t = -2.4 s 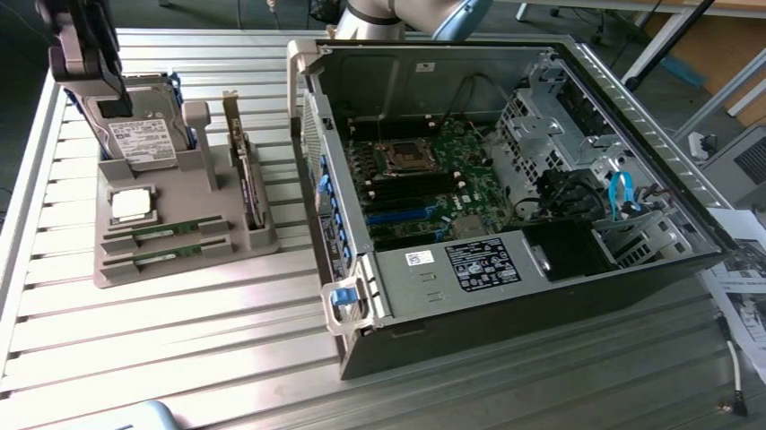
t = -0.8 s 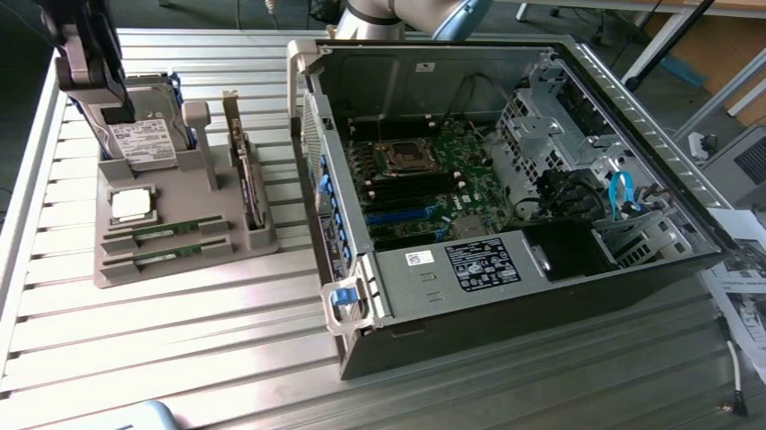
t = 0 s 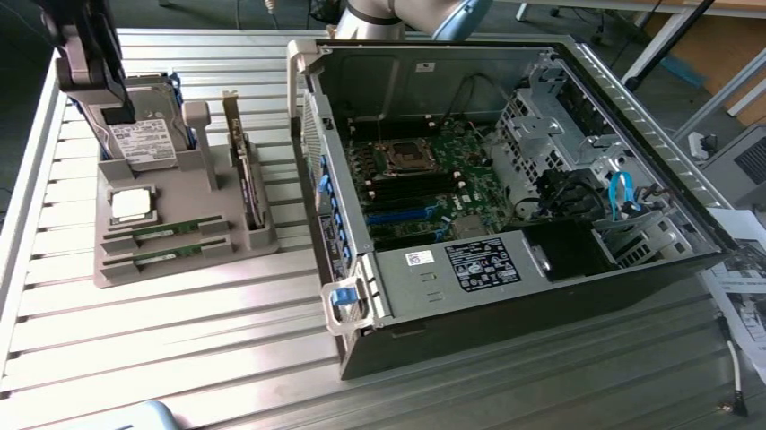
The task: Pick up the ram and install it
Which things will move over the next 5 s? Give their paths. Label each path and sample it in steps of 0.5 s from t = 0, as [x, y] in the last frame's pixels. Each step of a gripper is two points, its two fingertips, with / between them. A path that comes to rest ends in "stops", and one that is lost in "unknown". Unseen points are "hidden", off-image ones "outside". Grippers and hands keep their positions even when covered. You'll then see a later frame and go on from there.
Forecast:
gripper: [114, 144]/[114, 144] [115, 145]/[115, 145] [118, 151]/[118, 151] [119, 154]/[119, 154] [119, 154]/[119, 154] [120, 152]/[118, 156] [121, 150]/[117, 158] [121, 150]/[117, 158] [124, 154]/[120, 162] [127, 161]/[124, 170] [131, 167]/[127, 176]

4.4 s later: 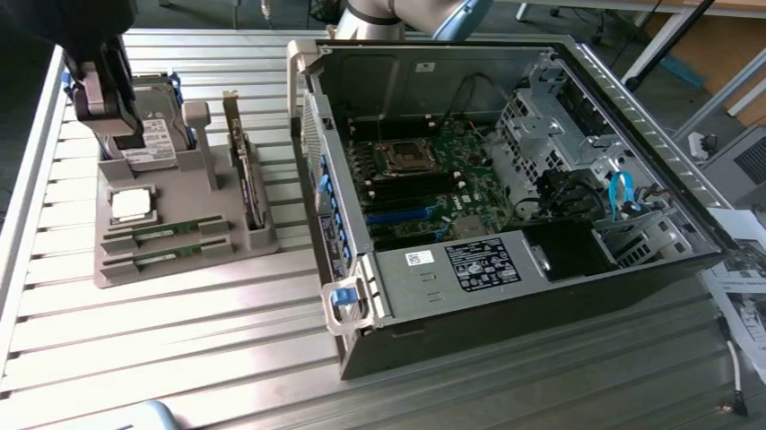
gripper: [127, 160]/[123, 168] [130, 166]/[126, 175] [133, 171]/[129, 180] [133, 171]/[129, 180] [134, 174]/[131, 183] [134, 175]/[131, 183] [134, 175]/[131, 184] [135, 175]/[131, 184] [137, 179]/[133, 187] [140, 186]/[137, 194] [143, 192]/[140, 200]

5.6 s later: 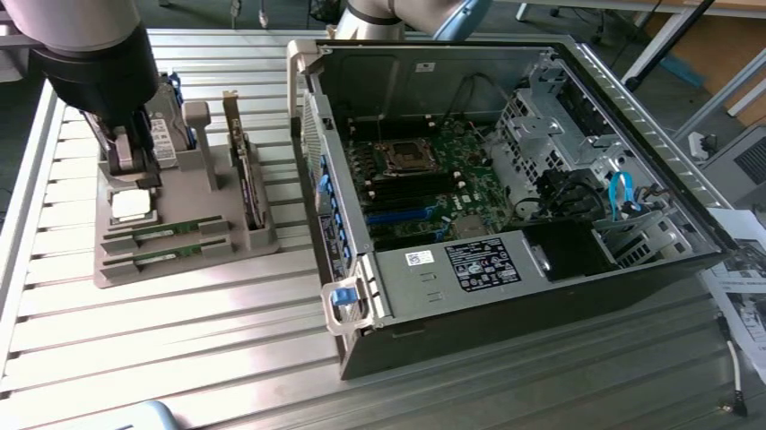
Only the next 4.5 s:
gripper: [147, 199]/[144, 207] [150, 204]/[147, 212] [152, 208]/[149, 216] [152, 209]/[149, 217] [152, 210]/[149, 219] [150, 213]/[147, 222] [148, 216]/[146, 225] [147, 220]/[144, 228] [145, 223]/[143, 232] [144, 226]/[141, 235]

